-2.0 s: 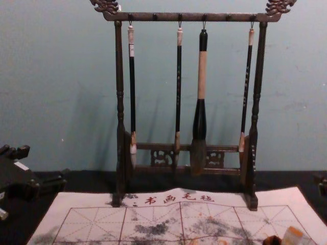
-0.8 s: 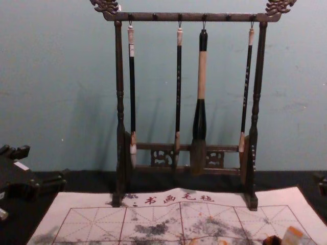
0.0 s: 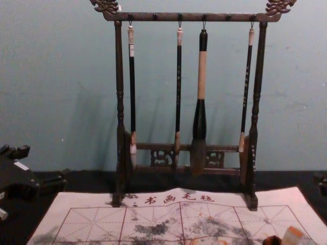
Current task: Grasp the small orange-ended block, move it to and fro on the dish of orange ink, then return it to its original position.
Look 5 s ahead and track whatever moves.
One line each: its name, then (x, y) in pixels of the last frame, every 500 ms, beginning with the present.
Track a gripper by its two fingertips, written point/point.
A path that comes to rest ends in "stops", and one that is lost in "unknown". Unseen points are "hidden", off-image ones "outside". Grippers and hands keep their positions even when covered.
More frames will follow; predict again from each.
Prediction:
robot's right gripper: (318, 176)/outside (324, 167)/outside (326, 155)/outside (304, 206)/outside (294, 243)/(322, 212) outside/(317, 225) outside/(314, 225) outside/(309, 223) (280, 244)/(308, 223) (281, 244)/(307, 223) (286, 239)/(301, 227)

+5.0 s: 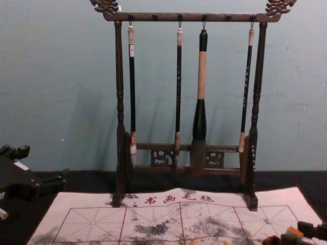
small orange-ended block: (291, 239) (295, 238) (294, 238) (290, 231) (291, 215) (282, 195) (246, 224) (225, 235) hidden hidden (194, 243)
robot's right gripper: (286, 239)/(301, 227) (295, 235)/(298, 232) (295, 235)/(298, 232) (286, 231)/(290, 228) (295, 208)/(298, 205) (287, 181)/(290, 179) (251, 209)/(253, 205) (221, 233)/(223, 227) outside outside outside

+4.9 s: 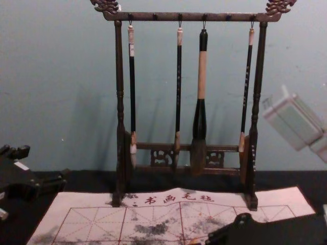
small orange-ended block: (195, 244) (191, 241) hidden hidden hidden (200, 240) hidden hidden hidden (206, 241) hidden
robot's right gripper: outside outside outside/(204, 241) outside outside outside/(192, 242) outside outside outside/(195, 244) outside/(204, 242) outside

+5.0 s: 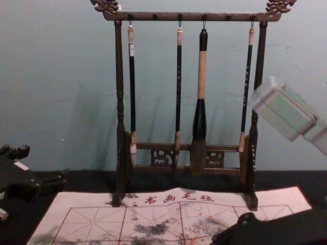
small orange-ended block: hidden hidden hidden (216, 236) (245, 230) (274, 224) (296, 221) (289, 228) (284, 235) (282, 236) (282, 237)
robot's right gripper: outside outside outside/(197, 241) (213, 227)/(215, 223) (263, 190)/(265, 186) (293, 196)/(295, 192) (295, 205)/(297, 201) (287, 216)/(289, 213) (281, 230)/(283, 226) (278, 235)/(280, 231) (278, 235)/(280, 231)

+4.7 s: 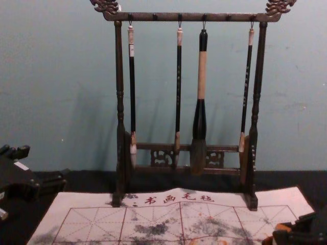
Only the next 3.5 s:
robot's right gripper: (278, 235)/(280, 231) (278, 235)/(280, 231) (272, 241)/(281, 226) outside/(285, 219) (263, 227)/(283, 199) (299, 166)/outside (326, 210)/outside (326, 209)/outside

